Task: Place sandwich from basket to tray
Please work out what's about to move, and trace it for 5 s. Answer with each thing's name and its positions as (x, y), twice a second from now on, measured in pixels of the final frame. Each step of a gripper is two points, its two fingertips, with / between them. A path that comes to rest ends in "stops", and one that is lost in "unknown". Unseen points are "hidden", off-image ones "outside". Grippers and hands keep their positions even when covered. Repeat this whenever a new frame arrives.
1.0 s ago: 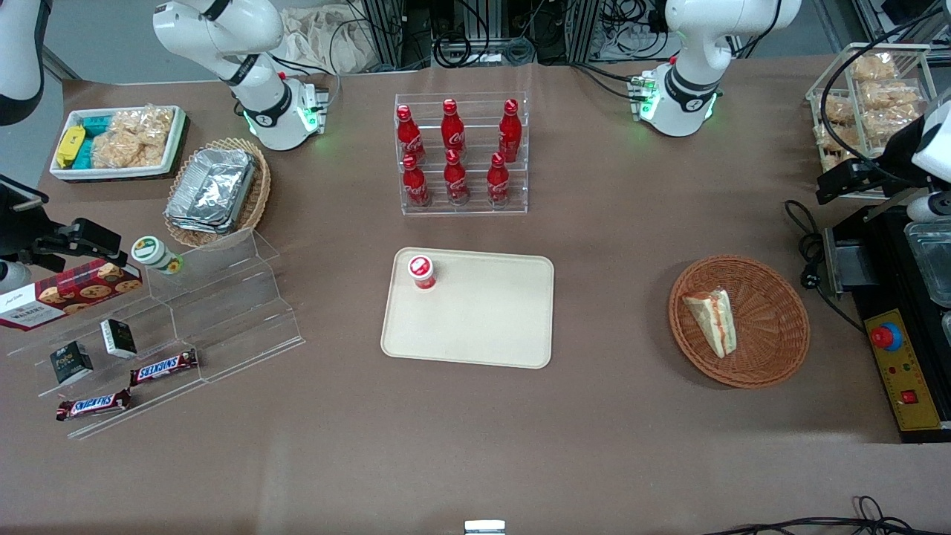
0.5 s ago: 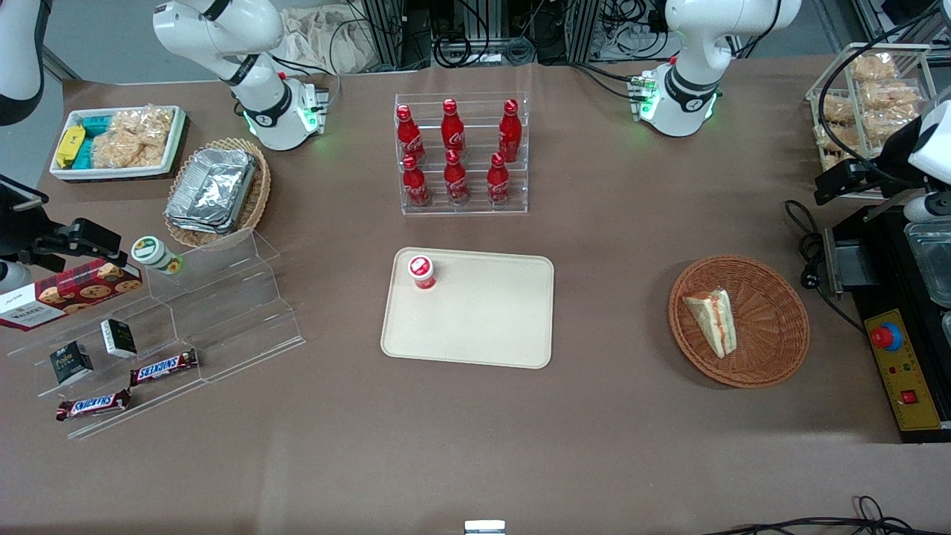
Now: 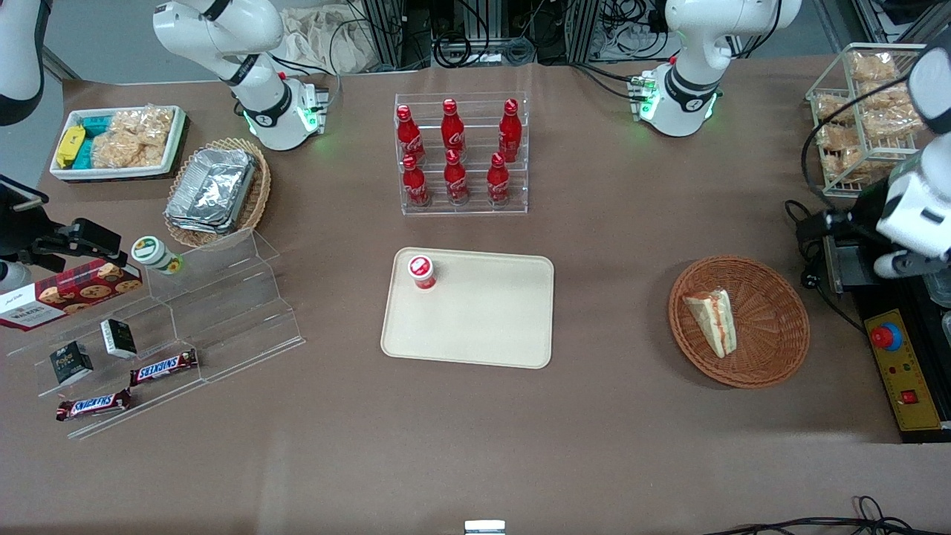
wrapped triangular sandwich: (713, 320) (713, 320) (713, 320) (713, 320) (731, 318) (768, 273) (688, 256) (603, 254) hidden hidden (525, 317)
gripper: (802, 246)/(856, 237) (750, 304)/(793, 286) (719, 323)/(756, 304) (707, 324)/(737, 308) (728, 319)/(736, 315) (778, 269)/(787, 266) (691, 209)/(701, 206) (574, 261)/(582, 257) (531, 309)/(537, 306) (520, 316)/(534, 309) (530, 330)/(568, 305)

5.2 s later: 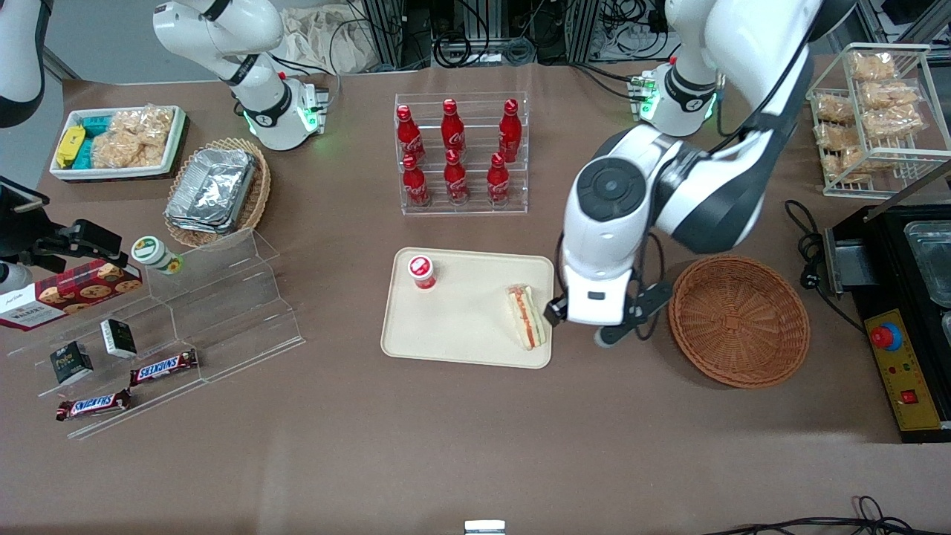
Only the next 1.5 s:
gripper: (570, 326)/(609, 294) (665, 298)/(712, 270) (763, 263)/(817, 245) (818, 224)/(876, 214)

